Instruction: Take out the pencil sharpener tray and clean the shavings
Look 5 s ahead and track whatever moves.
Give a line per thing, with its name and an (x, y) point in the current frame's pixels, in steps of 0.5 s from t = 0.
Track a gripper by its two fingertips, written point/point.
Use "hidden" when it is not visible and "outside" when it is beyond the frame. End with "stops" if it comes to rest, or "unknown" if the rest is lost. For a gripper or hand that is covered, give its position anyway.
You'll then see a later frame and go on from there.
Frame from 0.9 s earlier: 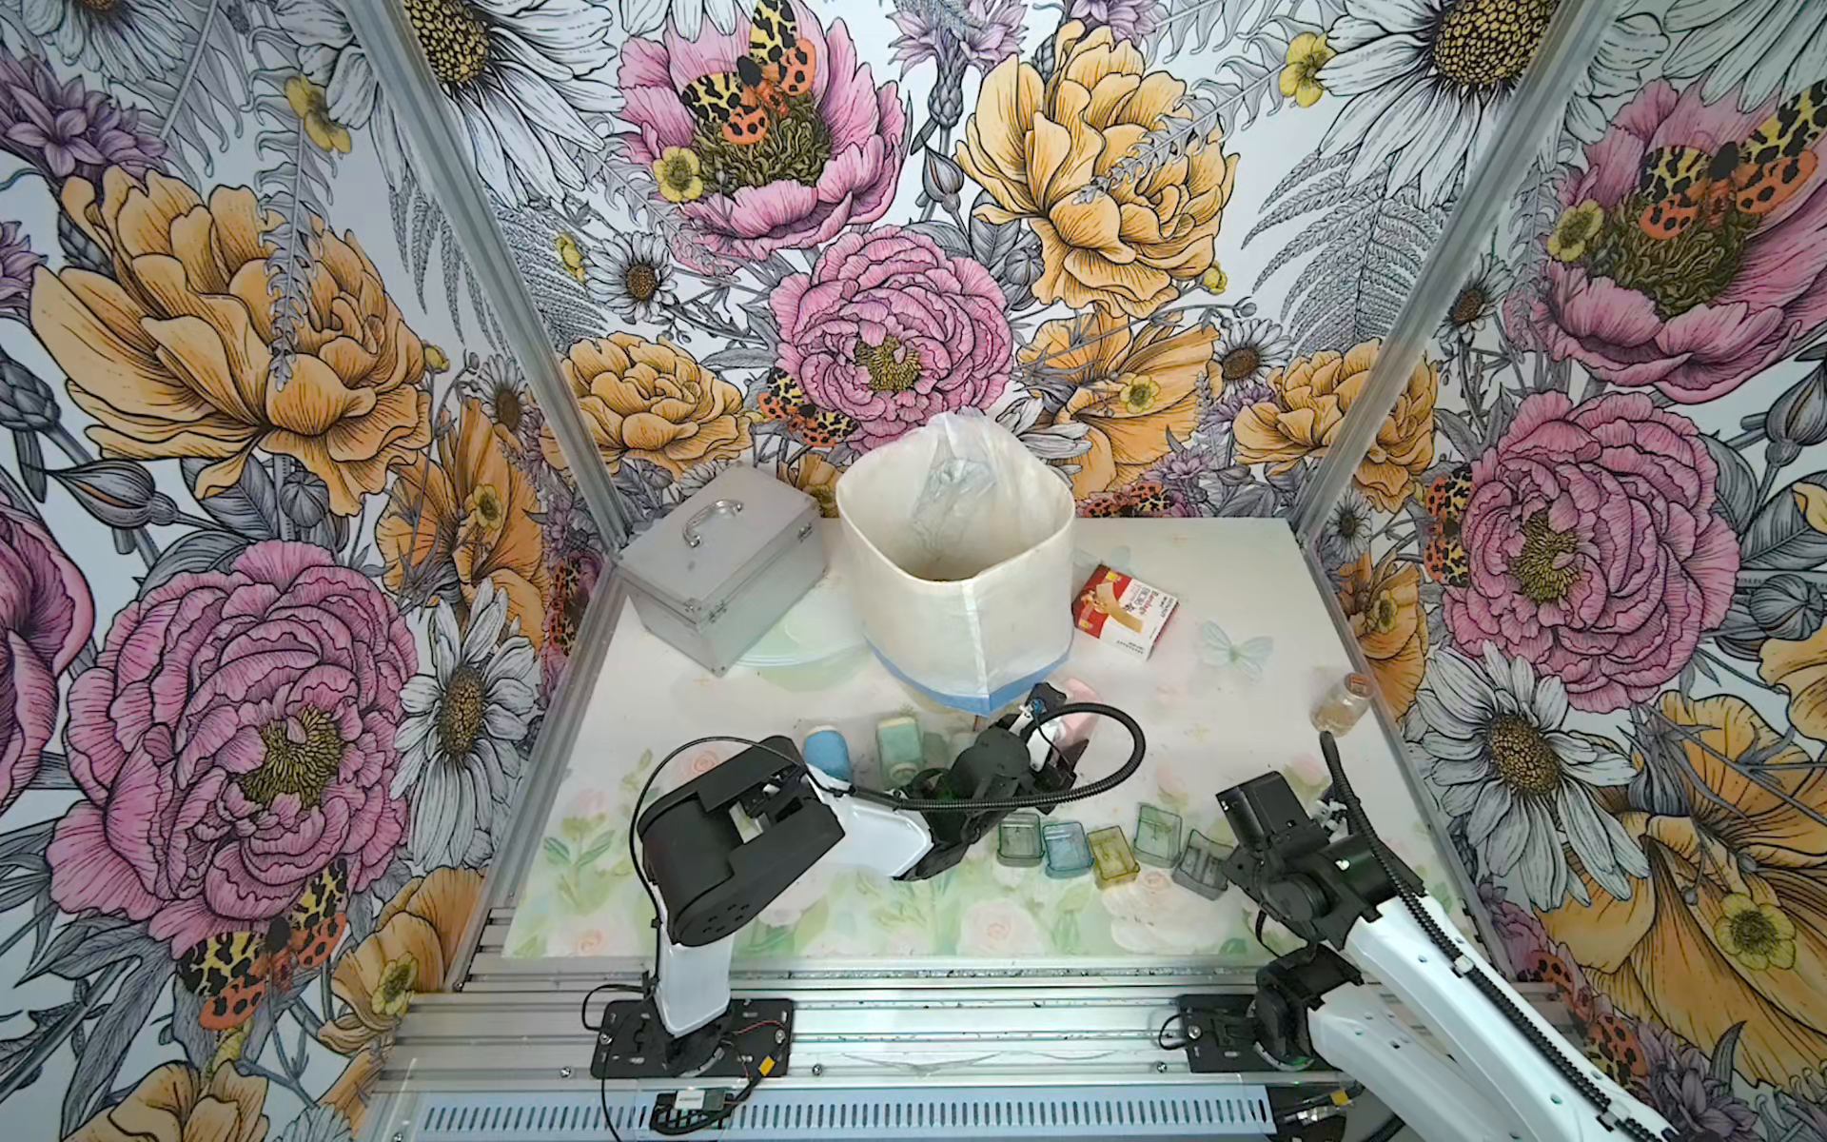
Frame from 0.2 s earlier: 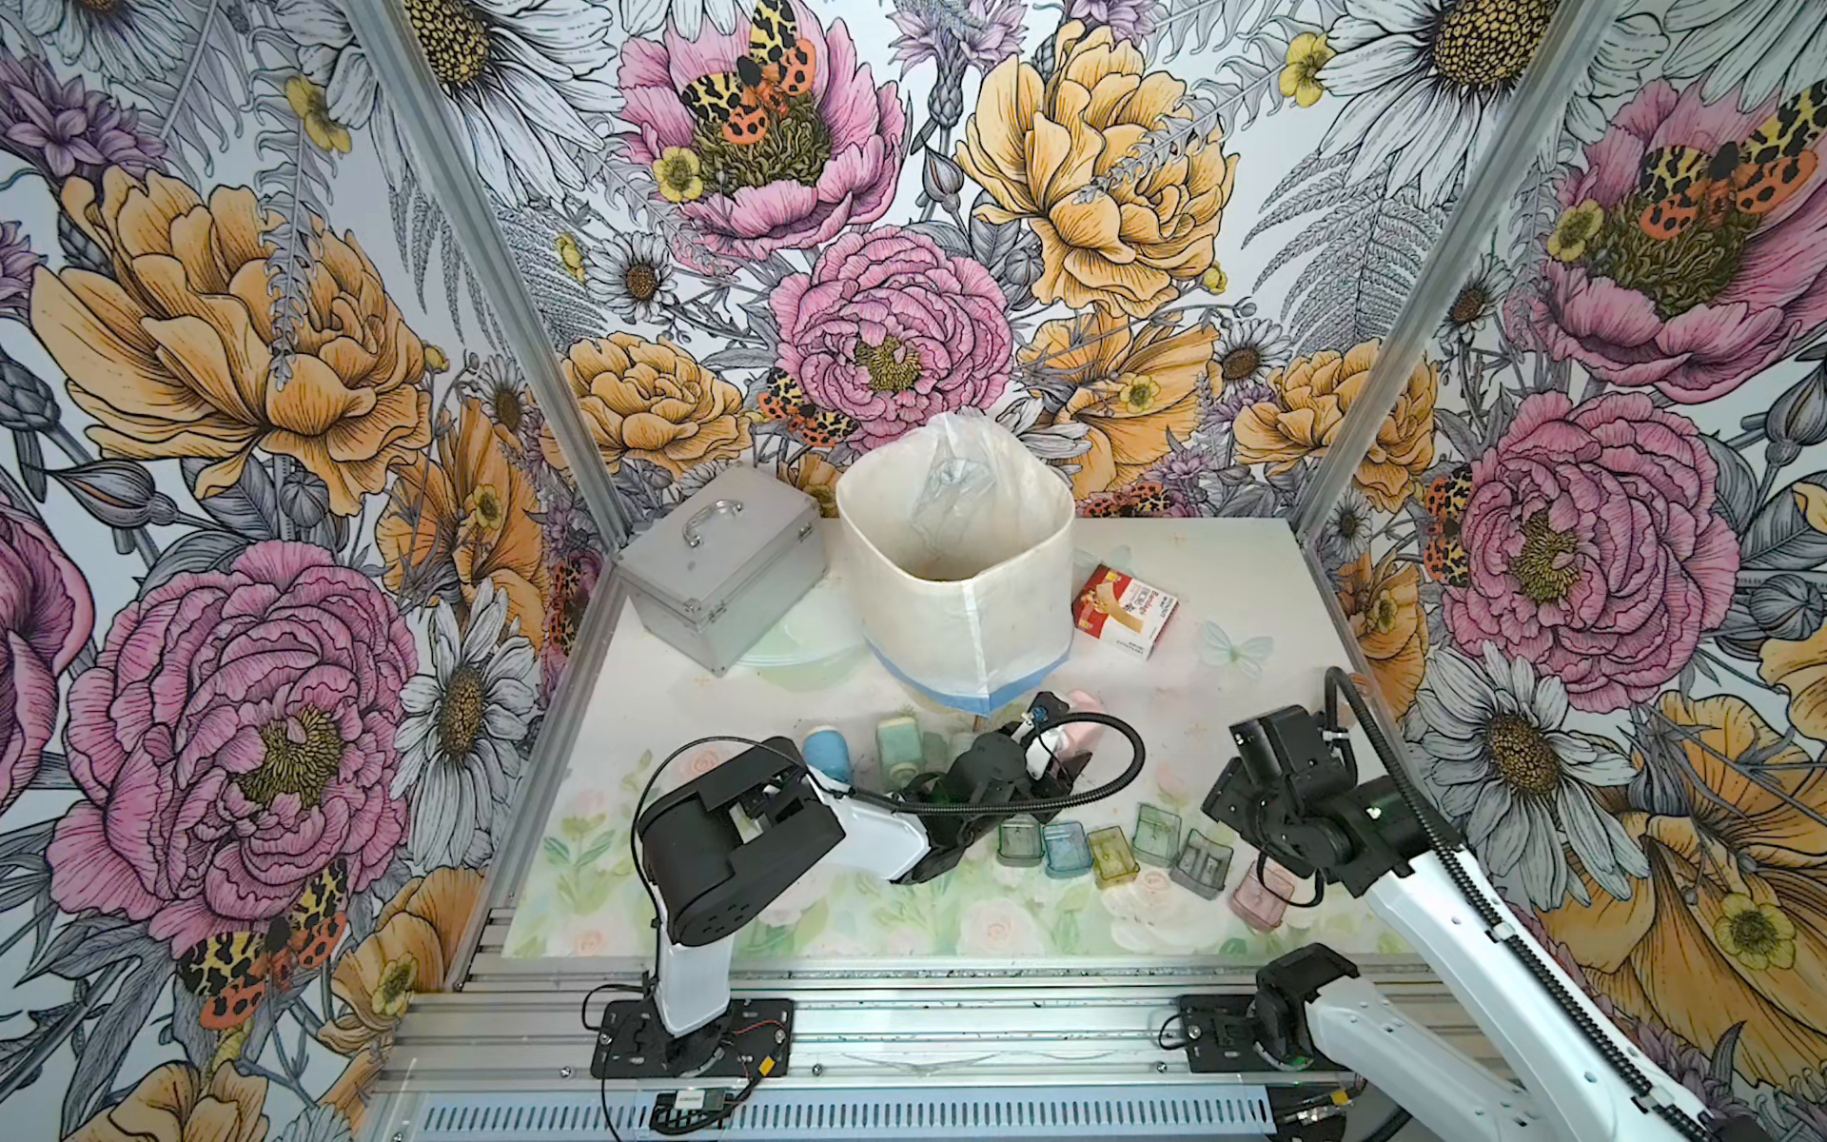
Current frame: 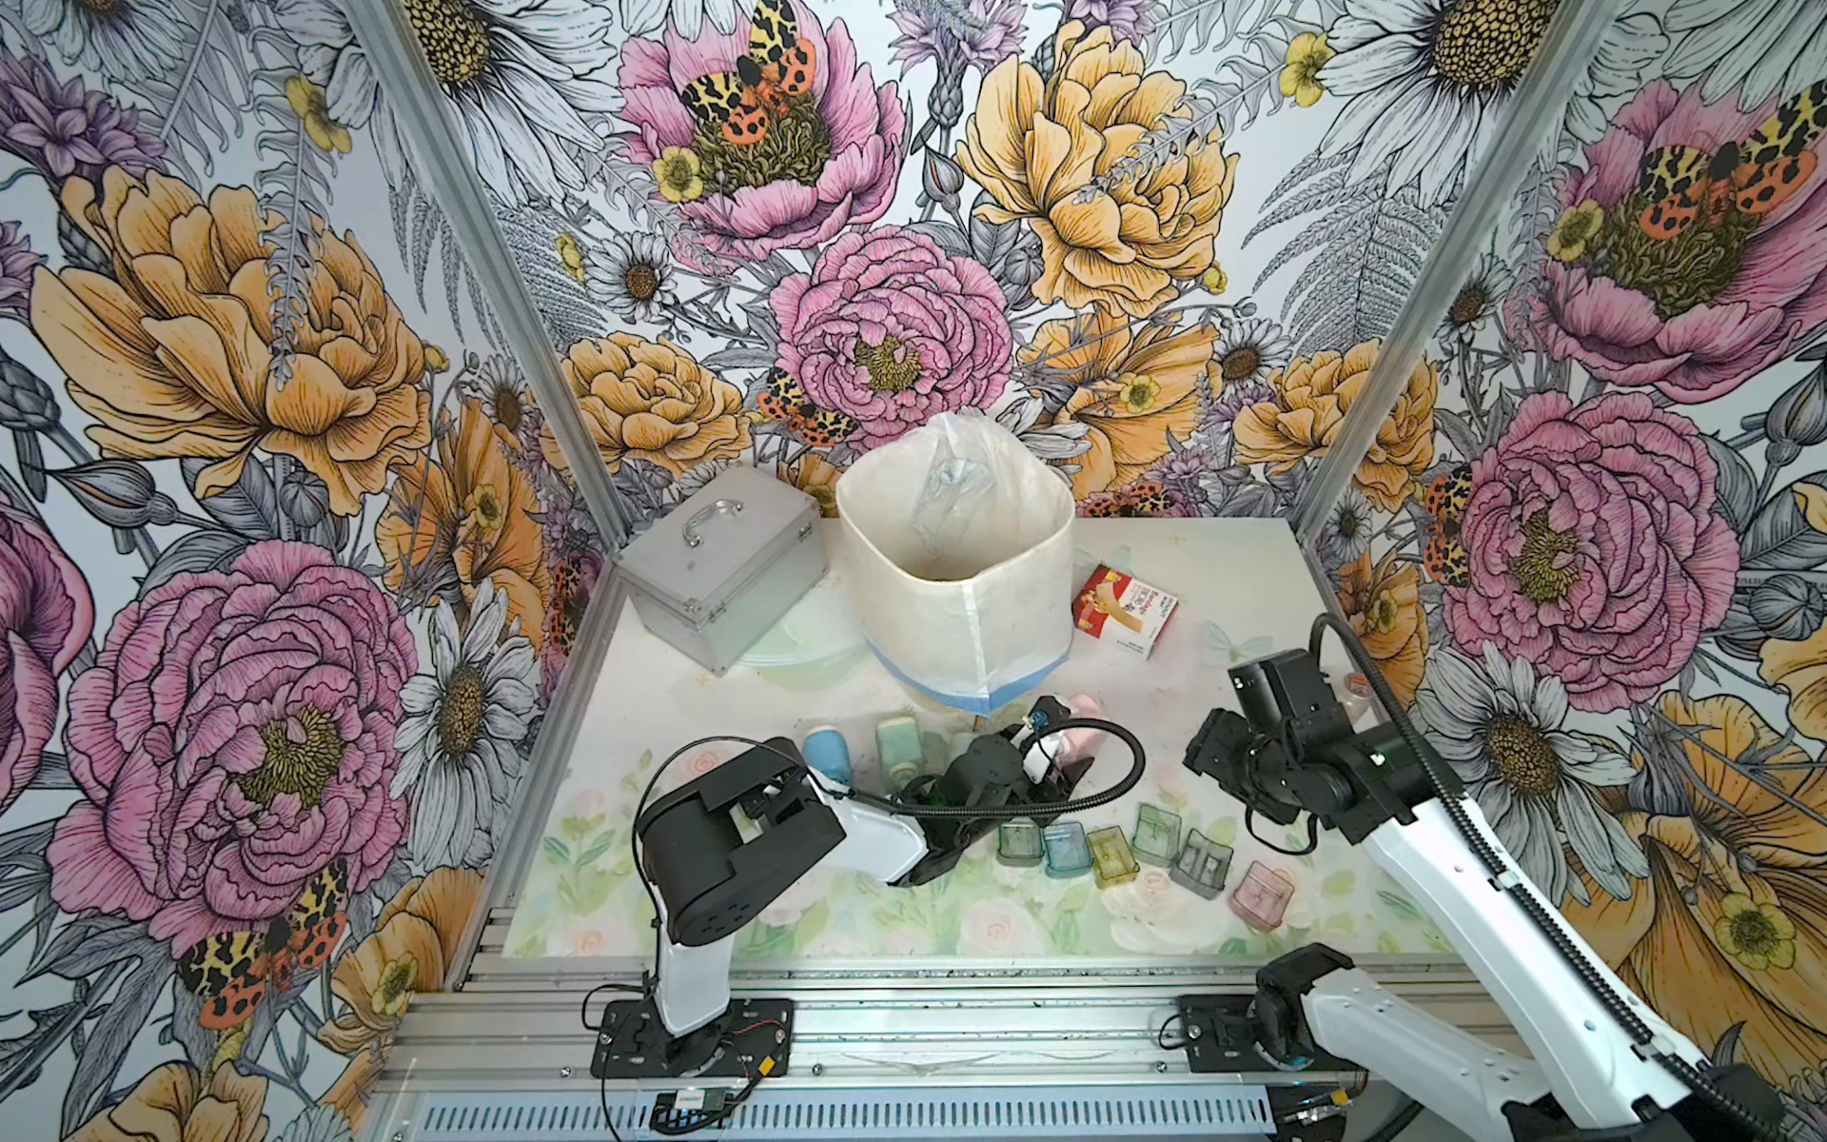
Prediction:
pink pencil sharpener: (1076, 734) (1091, 754) (1088, 757) (1090, 804) (1082, 834) (1081, 817) (1080, 800) (1074, 768) (1069, 744) (1061, 748) (1056, 754)
robot's left gripper: (1058, 733)/(1091, 761) (1087, 756)/(1113, 792) (1084, 768)/(1096, 806) (1085, 826)/(1082, 867) (1079, 853)/(1071, 891) (1075, 851)/(1068, 889) (1065, 808)/(1066, 869) (928, 712)/(977, 761) (765, 692)/(842, 703) (666, 713)/(749, 690) (653, 704)/(736, 676)
robot's right gripper: (1190, 746)/(1240, 778) (1122, 703)/(1170, 726) (1124, 715)/(1174, 720) (1103, 761)/(1139, 738) (1090, 831)/(1108, 784) (1068, 847)/(1082, 807) (1069, 826)/(1085, 790) (1065, 781)/(1096, 757) (1052, 744)/(1089, 731) (1046, 756)/(1085, 750) (1033, 742)/(1087, 737)

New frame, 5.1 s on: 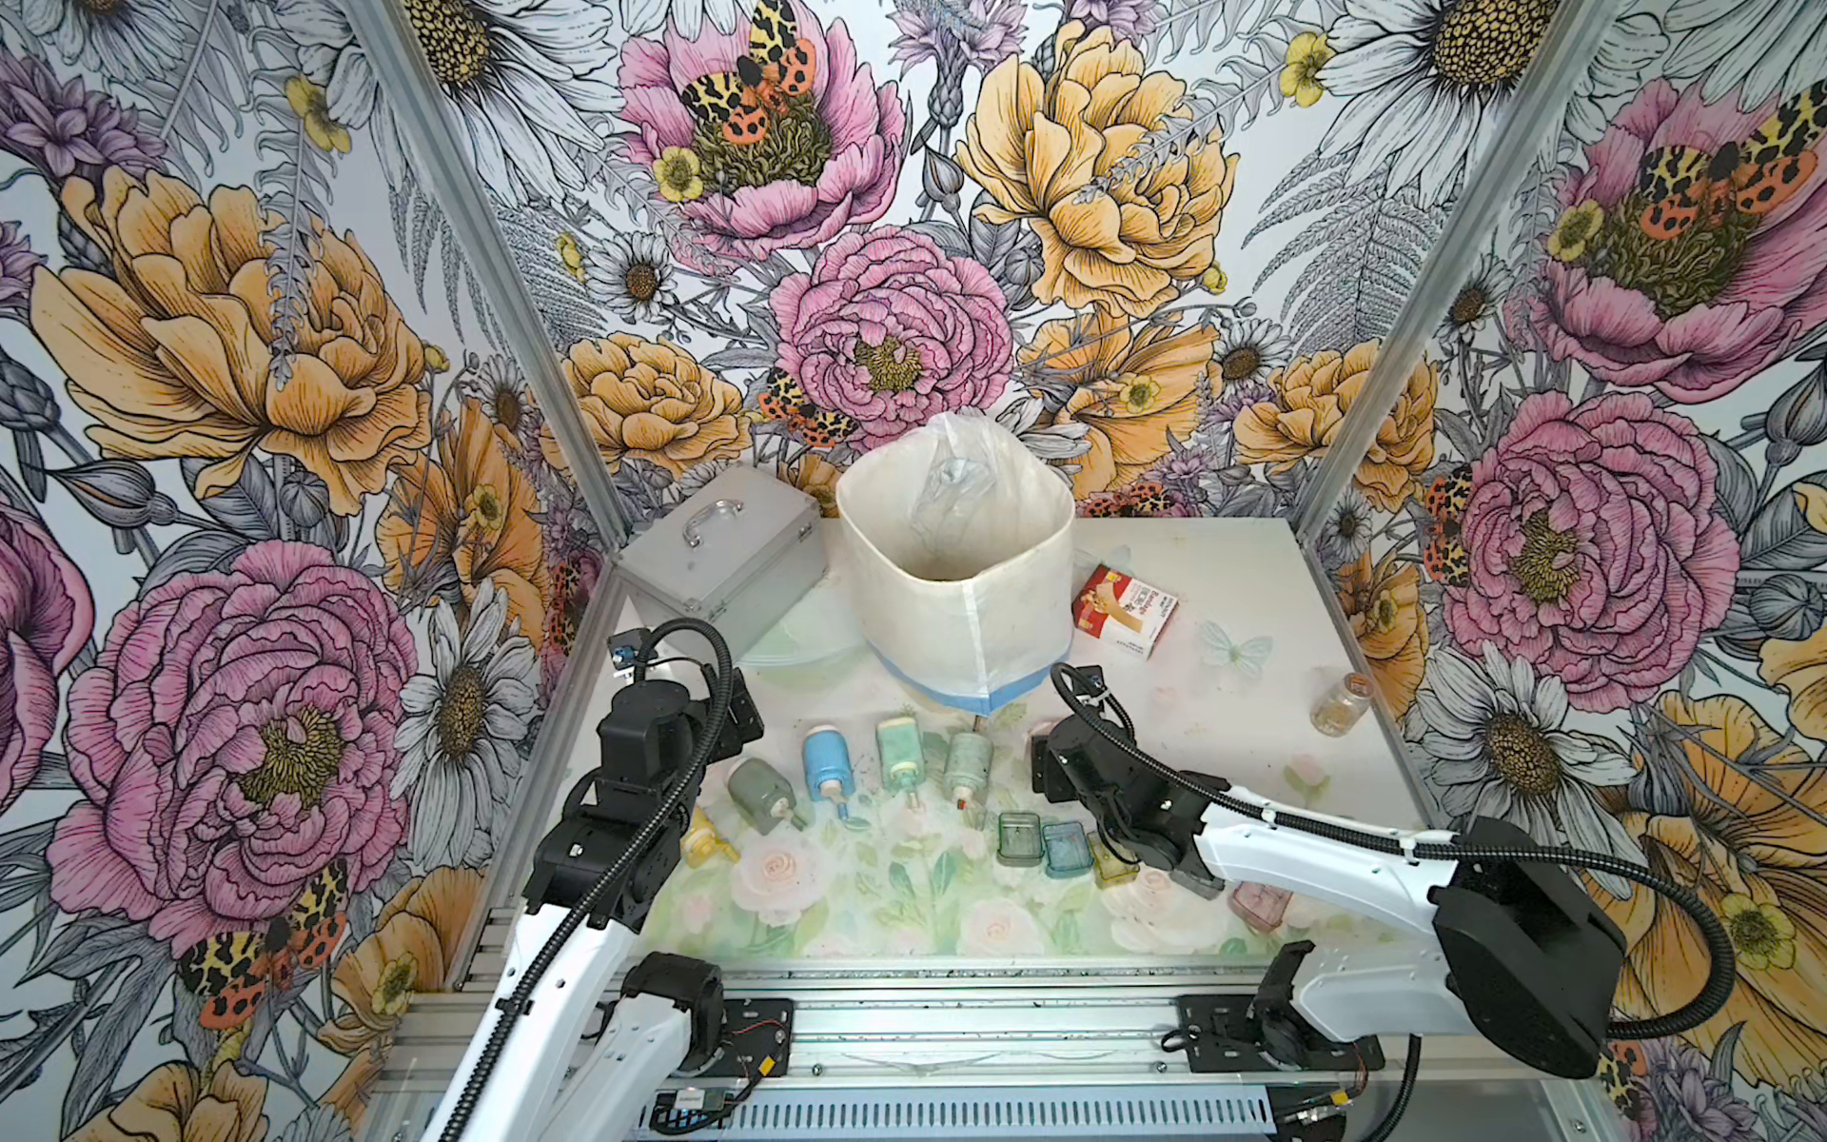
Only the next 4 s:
robot's left gripper: (655, 703)/(738, 675) (660, 691)/(740, 664) (618, 673)/(698, 643) (630, 681)/(705, 654) (666, 670)/(739, 656) (693, 661)/(765, 660) (714, 669)/(781, 674) (701, 661)/(772, 658) (691, 663)/(764, 656)
robot's right gripper: (1035, 740)/(1090, 734) (1082, 695)/(1150, 695) (1222, 671)/(1297, 697) (1242, 673)/(1316, 700) (1243, 673)/(1316, 698) (1219, 676)/(1289, 691) (1213, 681)/(1280, 694) (1202, 655)/(1278, 668) (1201, 658)/(1277, 670)

